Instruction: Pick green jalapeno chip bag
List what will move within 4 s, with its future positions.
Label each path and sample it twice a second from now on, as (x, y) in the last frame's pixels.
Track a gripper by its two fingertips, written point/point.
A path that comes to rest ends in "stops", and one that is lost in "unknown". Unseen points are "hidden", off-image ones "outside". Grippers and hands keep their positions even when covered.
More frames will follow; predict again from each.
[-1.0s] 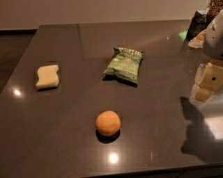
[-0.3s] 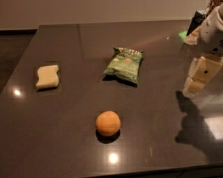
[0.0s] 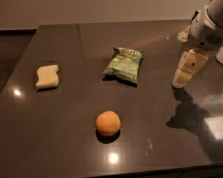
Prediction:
green jalapeno chip bag: (125, 66) (125, 66) (125, 66) (125, 66) (125, 66) (125, 64) (126, 59) (127, 57) (127, 56)
robot gripper: (177, 86)/(179, 38) (157, 75)/(168, 36) (135, 71)/(150, 37) (122, 75)/(137, 42) (119, 76)/(133, 44) (119, 75)/(131, 47) (122, 71)/(130, 51) (129, 62)/(132, 53) (131, 57)/(132, 53)

